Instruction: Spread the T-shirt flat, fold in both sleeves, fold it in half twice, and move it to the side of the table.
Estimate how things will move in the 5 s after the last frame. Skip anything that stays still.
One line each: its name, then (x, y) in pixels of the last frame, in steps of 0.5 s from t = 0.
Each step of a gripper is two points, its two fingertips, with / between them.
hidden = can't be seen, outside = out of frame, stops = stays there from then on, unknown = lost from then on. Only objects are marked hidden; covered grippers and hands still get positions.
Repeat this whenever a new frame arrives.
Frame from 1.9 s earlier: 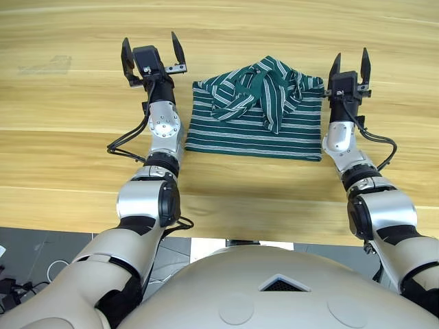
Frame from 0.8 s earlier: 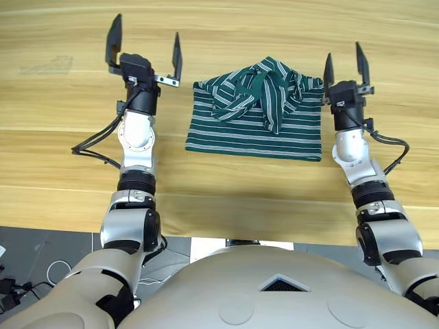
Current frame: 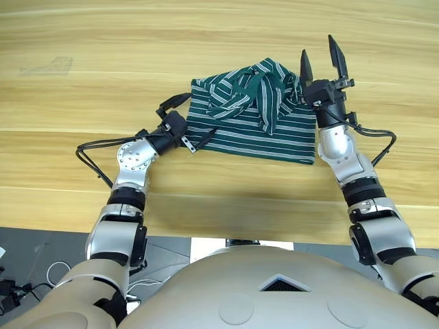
green striped T-shirt: (252, 113) (252, 113) (252, 113) (252, 113) (251, 113) (250, 113) (247, 113) (245, 112) stops
left gripper: (191, 94)/(217, 127) (203, 92)/(224, 122) (212, 92)/(226, 114) (214, 94)/(219, 103) (206, 90)/(209, 95) (199, 85)/(202, 89) (194, 81)/(198, 85) (190, 77)/(194, 81) (189, 75)/(193, 79) (190, 75)/(195, 79) (193, 77)/(197, 81)
right gripper: (304, 49)/(329, 34) (297, 60)/(320, 45) (290, 73)/(309, 58) (281, 87)/(300, 73) (266, 111)/(285, 97) (256, 124)/(275, 111) (256, 122)/(275, 110) (256, 119)/(274, 109) (252, 128)/(269, 118) (245, 135)/(262, 124) (239, 147)/(257, 135)

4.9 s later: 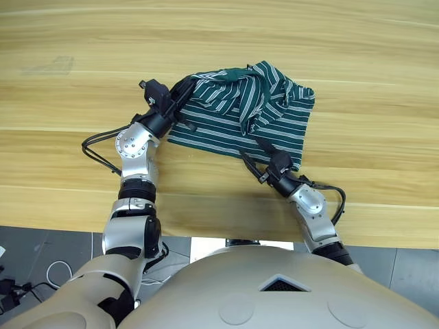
green striped T-shirt: (243, 112) (243, 113) (243, 113) (243, 113) (245, 106) (247, 106) (249, 127) (249, 111) (250, 94) (246, 104) (243, 114)
left gripper: (192, 76)/(196, 80) (196, 79)/(200, 83) (198, 80)/(202, 84) (203, 77)/(207, 80) (182, 66)/(187, 70) (161, 68)/(166, 72) (163, 118)/(167, 124) (169, 128)/(172, 133) (174, 137)/(177, 141) (173, 156)/(176, 160) (162, 152)/(175, 168)
right gripper: (239, 150)/(257, 138) (237, 135)/(254, 122) (239, 127)/(253, 115) (240, 120)/(246, 117) (291, 92)/(295, 89) (345, 76)/(349, 71) (355, 125)/(359, 119) (344, 132)/(347, 126) (332, 138)/(335, 133) (316, 164)/(318, 160) (314, 178)/(324, 160)

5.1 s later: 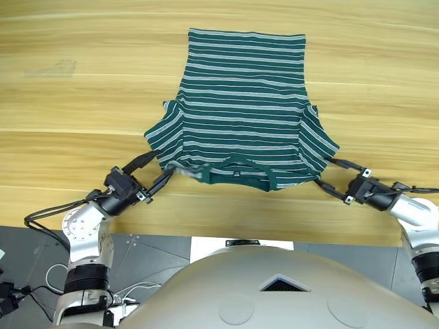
left gripper: (160, 150)/(175, 169) (113, 107)/(139, 117) (124, 113)/(148, 120) (134, 119)/(157, 123) (144, 124)/(163, 126) (149, 124)/(158, 125) (147, 113)/(150, 114) (168, 113)/(171, 115) (191, 122)/(194, 125) (206, 130)/(208, 133) (202, 127)/(205, 130)
right gripper: (314, 180)/(327, 158) (348, 132)/(372, 110) (339, 129)/(362, 109) (329, 126)/(352, 109) (325, 123)/(348, 107) (329, 121)/(352, 105) (329, 119)/(353, 104) (326, 119)/(349, 104) (322, 120)/(345, 105) (318, 120)/(340, 105) (312, 121)/(334, 104)

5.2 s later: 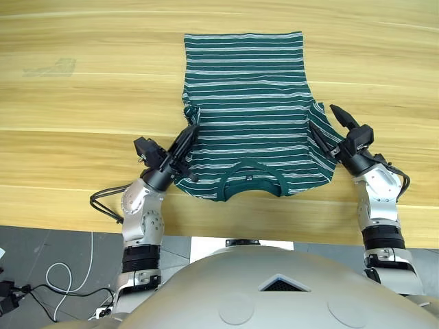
left gripper: (196, 123)/(199, 125) (205, 124)/(208, 127) (203, 124)/(214, 132) (138, 93)/(153, 94) (118, 89)/(135, 89) (115, 87)/(132, 87) (112, 86)/(131, 87) (115, 88)/(133, 89) (123, 81)/(141, 83) (128, 74)/(147, 77) (131, 70)/(151, 72)
right gripper: (309, 121)/(331, 104) (309, 121)/(331, 104) (310, 124)/(331, 108) (324, 126)/(347, 116) (326, 131)/(347, 124) (328, 134)/(347, 129) (336, 132)/(354, 129) (343, 126)/(362, 124) (337, 131)/(352, 130) (338, 134)/(347, 132) (335, 136)/(339, 134)

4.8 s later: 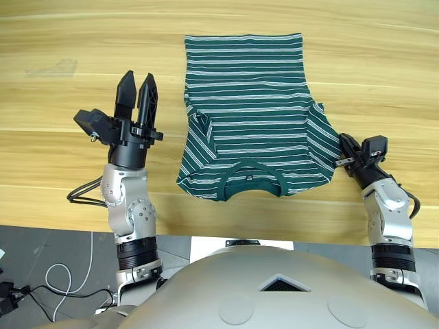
left gripper: (131, 70)/(150, 73) (132, 69)/(151, 71) (142, 79)/(160, 81) (154, 84)/(170, 86) (159, 87)/(175, 89) (160, 92)/(176, 96) (146, 111)/(162, 121) (140, 130)/(152, 146) (187, 161)/(185, 176) (191, 166)/(187, 180) (195, 167)/(190, 178)
right gripper: (340, 135)/(344, 133) (329, 138)/(332, 136) (308, 128)/(312, 126) (277, 145)/(282, 141) (278, 146)/(290, 134) (302, 131)/(320, 115) (330, 122)/(349, 110) (342, 141)/(357, 126) (314, 165)/(319, 148) (315, 178)/(318, 162) (312, 182)/(309, 166)

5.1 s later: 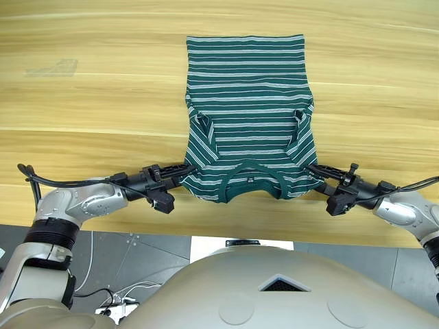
green striped T-shirt: (249, 118) (250, 118) (249, 122) (249, 121) (249, 105) (246, 92) (247, 88) (248, 88) (248, 88) (243, 87) (250, 135)
left gripper: (196, 167)/(191, 178) (195, 164)/(193, 167) (193, 165)/(191, 169) (190, 148)/(189, 154) (187, 101)/(190, 109) (173, 68)/(177, 73) (167, 57)/(181, 61) (129, 51)/(157, 51) (197, 54)/(220, 59) (211, 72)/(232, 79) (221, 129)/(240, 134)
right gripper: (311, 182)/(307, 167) (311, 171)/(309, 167) (314, 173)/(312, 169) (316, 155)/(315, 150) (316, 97)/(318, 89) (310, 58)/(314, 52) (304, 51)/(320, 35) (295, 59)/(323, 43) (304, 49)/(340, 36) (308, 45)/(345, 34) (304, 53)/(340, 41)

